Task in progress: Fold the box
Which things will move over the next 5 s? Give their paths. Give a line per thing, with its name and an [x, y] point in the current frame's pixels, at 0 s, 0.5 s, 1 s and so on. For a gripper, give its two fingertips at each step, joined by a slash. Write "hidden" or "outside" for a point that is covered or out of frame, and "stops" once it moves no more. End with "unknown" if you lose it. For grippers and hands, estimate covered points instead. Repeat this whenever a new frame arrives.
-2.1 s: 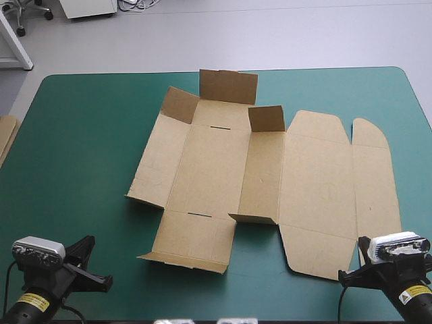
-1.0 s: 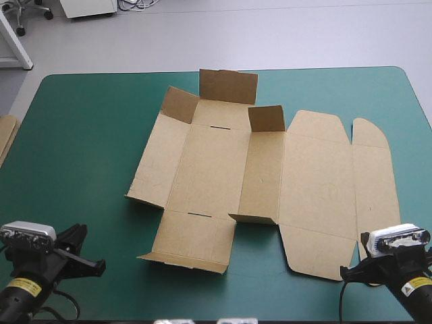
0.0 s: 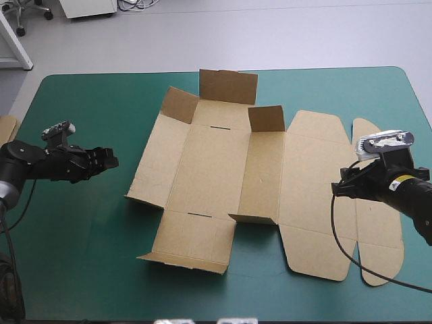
brown cardboard box: [266, 182] [266, 182] [266, 182] [267, 182] [264, 182] [248, 186] [230, 189] [228, 192] [230, 194] [233, 197] [241, 201]
left gripper: [113, 165]/[118, 161] [137, 182]/[141, 174] [150, 185]/[154, 179] [153, 176]/[155, 173] [154, 160]/[156, 157] [142, 146]/[145, 143] [137, 145]/[142, 143] [143, 143]/[148, 142] [151, 139]/[157, 140] [160, 135]/[165, 137] [191, 135]/[196, 137]

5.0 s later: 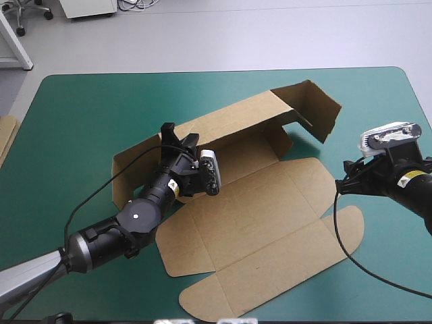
brown cardboard box: [241, 201] [236, 210] [242, 211] [248, 213] [252, 216] [252, 216] [252, 217] [250, 218] stops
left gripper: [192, 135]/[197, 137] [192, 135]/[198, 137] [194, 140]/[199, 142] [198, 144]/[203, 146] [204, 146]/[209, 148] stops
right gripper: [344, 164]/[350, 161] [348, 164]/[354, 161] [354, 133]/[360, 129] [359, 104]/[364, 100] [353, 89]/[357, 86] [333, 91]/[336, 88] [314, 94]/[315, 90] [307, 110]/[309, 106] [308, 132]/[310, 128] [301, 157]/[302, 152] [297, 164]/[297, 159]

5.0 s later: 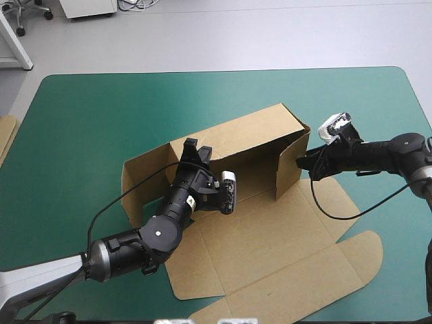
brown cardboard box: [248, 220] [248, 218] [249, 217] [249, 217] [250, 217] [249, 215] [247, 213] [254, 212] [259, 200] stops
left gripper: [204, 147]/[210, 149] [204, 148]/[210, 150] [209, 145]/[214, 152] [213, 142]/[218, 155] [218, 139]/[221, 157] [185, 122]/[196, 139] [141, 102]/[163, 116] [59, 103]/[80, 105] [36, 120]/[54, 120] [39, 125]/[56, 126] [45, 126]/[62, 127]
right gripper: [297, 165]/[296, 160] [286, 156]/[285, 152] [284, 155]/[283, 146] [284, 155]/[283, 141] [284, 155]/[283, 137] [284, 154]/[286, 136] [285, 152]/[288, 137] [290, 144]/[295, 138] [299, 120]/[306, 118] [305, 121]/[311, 119] [300, 121]/[306, 120]

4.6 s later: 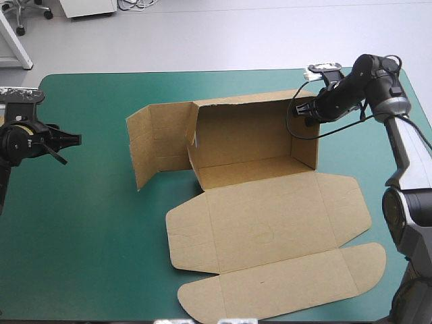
brown cardboard box: [259, 201] [257, 198] [255, 190] [252, 183] [251, 180] [251, 180] [250, 180] [251, 182] [259, 166] [260, 131] [260, 119]
left gripper: [41, 126]/[57, 127] [47, 126]/[63, 128] [47, 126]/[64, 128] [47, 126]/[64, 128] [48, 127]/[65, 128] [50, 128]/[66, 129] [50, 128]/[67, 130] [50, 128]/[67, 130] [48, 128]/[65, 130] [42, 125]/[58, 127] [60, 121]/[70, 120]
right gripper: [306, 124]/[313, 123] [297, 120]/[304, 118] [291, 110]/[302, 109] [297, 126]/[306, 116] [294, 129]/[303, 120] [284, 125]/[296, 122] [281, 127]/[294, 125] [285, 126]/[293, 125] [301, 109]/[306, 107] [322, 80]/[327, 79] [335, 67]/[340, 65]

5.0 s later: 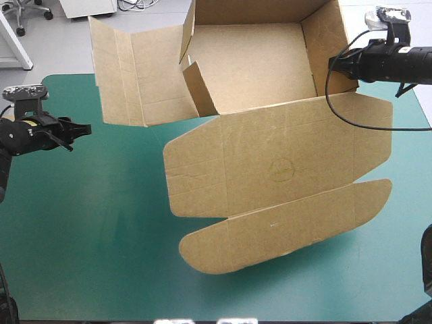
brown cardboard box: [260, 119] [259, 131] [269, 136] [269, 141] [268, 146] [262, 147] [246, 151] [233, 159] [230, 161] [226, 168] [233, 179]
left gripper: [61, 121]/[70, 119] [120, 115]/[123, 109] [160, 105]/[161, 100] [174, 96]/[174, 91] [180, 89]/[180, 83] [193, 90]/[193, 84] [193, 92]/[195, 86] [183, 96]/[190, 94] [170, 106]/[182, 105] [166, 113]/[178, 113] [163, 129]/[174, 129]
right gripper: [335, 67]/[340, 65] [334, 71]/[339, 69] [334, 75]/[338, 73] [327, 77]/[332, 75] [319, 80]/[324, 78] [312, 84]/[317, 81] [298, 88]/[303, 86] [284, 97]/[290, 96] [281, 100]/[287, 99] [278, 108]/[284, 107] [274, 119]/[280, 118]

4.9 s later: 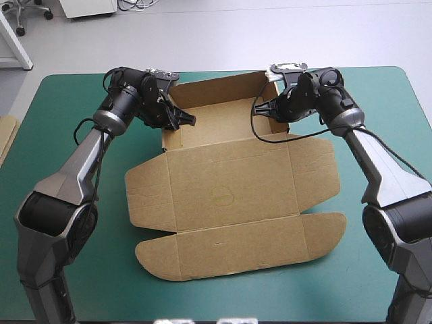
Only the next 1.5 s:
brown cardboard box: [234, 178] [228, 186] [229, 190] [228, 193]
left gripper: [163, 128]/[174, 128] [162, 131]/[171, 131] [167, 136]/[175, 136] [169, 138]/[177, 138]
right gripper: [274, 118]/[280, 117] [274, 127]/[280, 126] [274, 135]/[280, 134] [275, 139]/[281, 138]

